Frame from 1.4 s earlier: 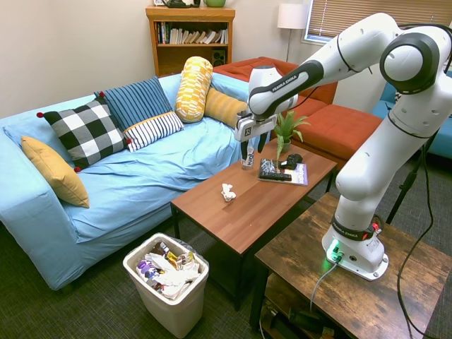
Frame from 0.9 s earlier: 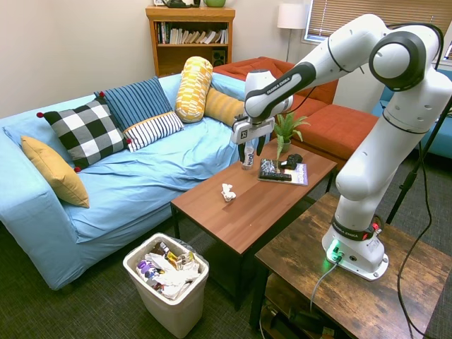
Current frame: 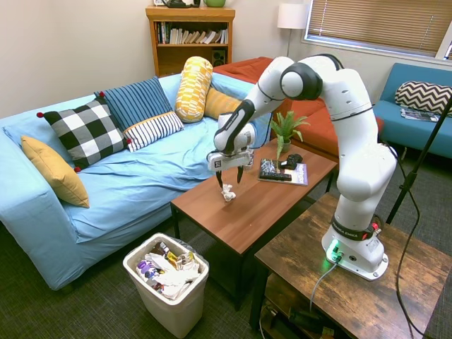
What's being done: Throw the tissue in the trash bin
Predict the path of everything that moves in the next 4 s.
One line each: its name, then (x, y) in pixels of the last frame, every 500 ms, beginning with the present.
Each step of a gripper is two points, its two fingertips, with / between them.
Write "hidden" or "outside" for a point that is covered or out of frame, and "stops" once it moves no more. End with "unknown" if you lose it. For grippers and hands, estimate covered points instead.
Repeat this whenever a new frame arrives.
crumpled white tissue: (228, 193) (228, 193) (228, 193) (229, 193) (230, 194) (206, 202) (184, 213) (176, 234) (177, 236)
robot gripper: (222, 188)/(238, 184) (222, 192)/(239, 188) (222, 195)/(237, 191) (225, 194)/(233, 192) (225, 193)/(229, 191) (202, 202)/(205, 200) (180, 212)/(182, 210) (171, 233)/(175, 229) (170, 236)/(177, 229)

